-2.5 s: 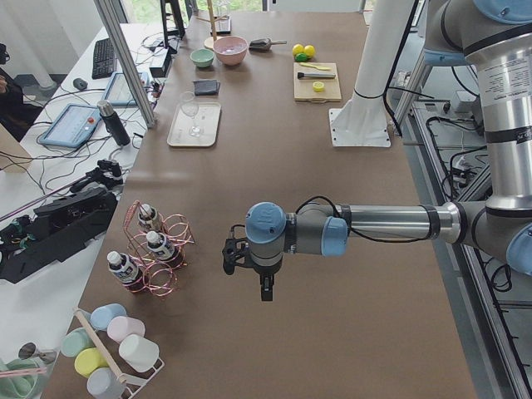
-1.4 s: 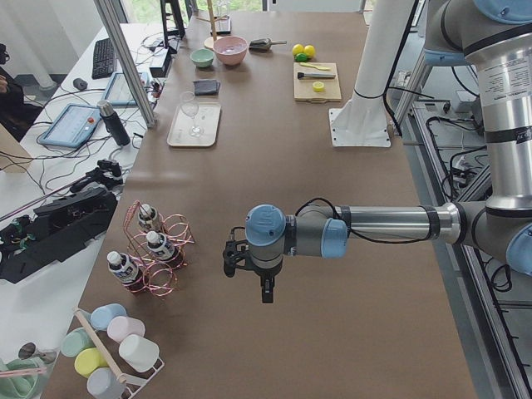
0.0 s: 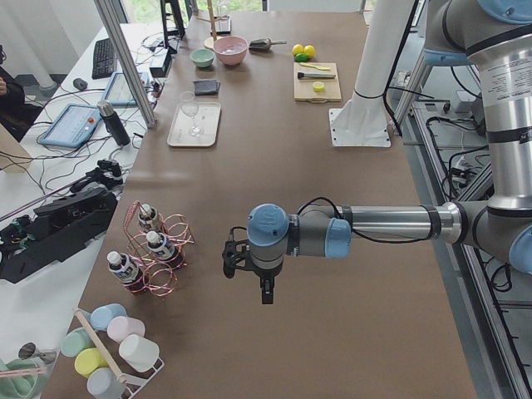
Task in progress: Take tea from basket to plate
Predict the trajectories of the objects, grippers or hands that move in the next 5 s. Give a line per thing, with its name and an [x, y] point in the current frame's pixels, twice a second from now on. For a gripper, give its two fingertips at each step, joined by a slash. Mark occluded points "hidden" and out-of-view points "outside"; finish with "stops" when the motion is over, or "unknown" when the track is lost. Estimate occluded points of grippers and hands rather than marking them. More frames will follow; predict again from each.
copper wire basket: [157, 252] [157, 252] [157, 252] [157, 252] [157, 252] [156, 253] [157, 252] [167, 237] [194, 199] [226, 158] [257, 119]
tea bottle with white cap: [152, 223] [152, 223] [152, 223] [152, 223] [152, 223] [151, 223] [152, 222] [161, 207] [185, 170] [216, 134] [247, 100]
tea bottle with white cap: [126, 272] [126, 272] [126, 272] [127, 272] [129, 272] [131, 272] [132, 271] [143, 255] [170, 215] [207, 172] [242, 131]
tea bottle with white cap: [165, 249] [165, 249] [165, 249] [165, 249] [165, 249] [165, 249] [165, 248] [175, 233] [203, 194] [234, 153] [264, 115]
robot's left gripper: [267, 298]/[267, 267] [265, 301]/[263, 269] [229, 285]/[212, 257] [170, 245]/[143, 227] [152, 222]/[122, 210] [149, 222]/[119, 210] [145, 227]/[121, 217] [138, 208]/[130, 205] [179, 156]/[172, 154] [220, 111]/[214, 109] [249, 84]/[244, 82]
robot's right gripper: [264, 3]/outside [256, 9]/[253, 5] [253, 22]/[246, 20] [254, 26]/[243, 24] [252, 26]/[240, 24] [249, 34]/[235, 31] [255, 51]/[241, 51] [262, 61]/[244, 59] [263, 58]/[244, 56] [266, 54]/[247, 53] [266, 53]/[247, 52]

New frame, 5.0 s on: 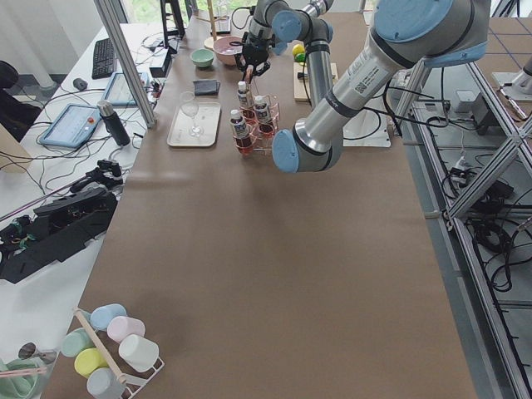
copper wire basket: [256, 120] [264, 116] [265, 115] [264, 115] [264, 115] [265, 116] stops
tea bottle with white cap: [246, 101] [253, 97] [253, 97] [252, 97] [252, 98] [253, 98] [255, 99] [255, 99] [254, 96] [254, 93] [249, 84]
tea bottle with white cap: [241, 131] [250, 127] [251, 126] [250, 126] [251, 126] [253, 127] stops
tea bottle with white cap: [263, 116] [272, 111] stops
robot's left gripper: [248, 85]/[242, 83] [261, 79]/[256, 77] [263, 78]/[257, 76] [262, 78]/[257, 76] [261, 78]/[256, 77] stops
robot's right gripper: [266, 53]/[247, 52] [266, 52]/[247, 51] [265, 55]/[246, 54] [262, 57]/[243, 56] [263, 62]/[245, 61] [268, 72]/[249, 72] [265, 81]/[246, 80] [263, 86]/[244, 84] [259, 90]/[248, 89] [257, 87]/[249, 86] [250, 72]/[243, 71]

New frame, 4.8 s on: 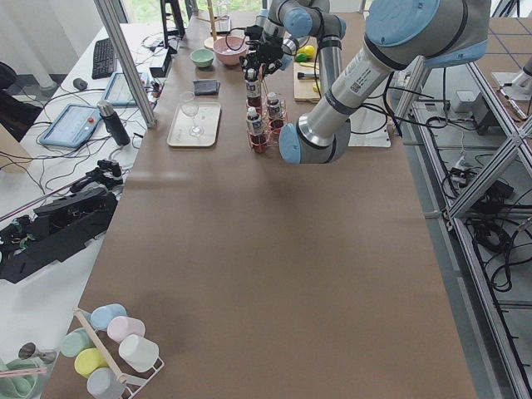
copper wire basket: [268, 118] [267, 118] [257, 126] [240, 140] [223, 154] [193, 191] [161, 232] [156, 255] stops
tea bottle with white cap: [254, 91] [241, 70] [225, 64] [206, 67] [186, 70] [190, 82] [197, 95] stops
tea bottle with white cap: [256, 130] [256, 130] [243, 139] [223, 153] [202, 168] [168, 206] [132, 247] [130, 275] [130, 280] stops
tea bottle with white cap: [274, 112] [274, 112] [264, 121] [247, 136] [231, 151] [201, 187] [168, 227] [168, 250] [168, 255] stops
robot's left gripper: [261, 82]/[256, 81] [261, 82]/[256, 81] [257, 78]/[251, 76] [246, 93]/[240, 90] [217, 119]/[210, 116] [167, 164]/[160, 161] [137, 204]/[130, 201] [136, 225]/[122, 221] [140, 225]/[107, 215] [181, 231]/[155, 212] [223, 242]/[209, 216]
robot's right gripper: [253, 79]/[246, 78] [242, 52]/[235, 51] [218, 34]/[212, 32] [188, 35]/[183, 32] [175, 52]/[172, 48] [182, 72]/[179, 68] [188, 80]/[185, 77] [191, 83]/[188, 79] [191, 83]/[188, 79] [192, 77]/[184, 68] [193, 53]/[182, 46]

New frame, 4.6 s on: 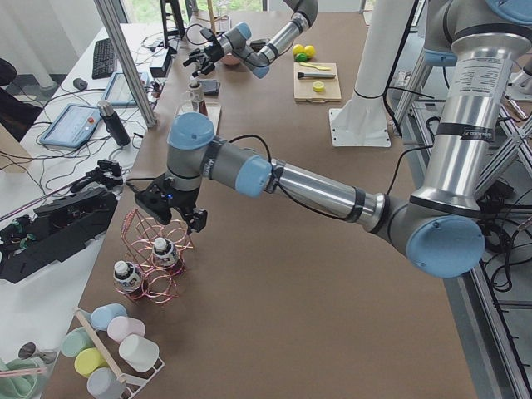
robot's left gripper: [188, 232]/[164, 212] [226, 244]/[213, 218] [252, 262]/[247, 234] [259, 274]/[257, 245] [261, 275]/[259, 246] [262, 278]/[259, 248] [260, 286]/[256, 256] [260, 286]/[256, 255] [257, 288]/[254, 257] [254, 287]/[250, 257] [250, 285]/[247, 255]
robot's right gripper: [192, 75]/[183, 66] [195, 52]/[184, 46] [219, 50]/[208, 49] [236, 52]/[231, 52] [248, 48]/[250, 47] [261, 40]/[265, 37] [274, 24]/[275, 18] [273, 8]/[272, 0] stops

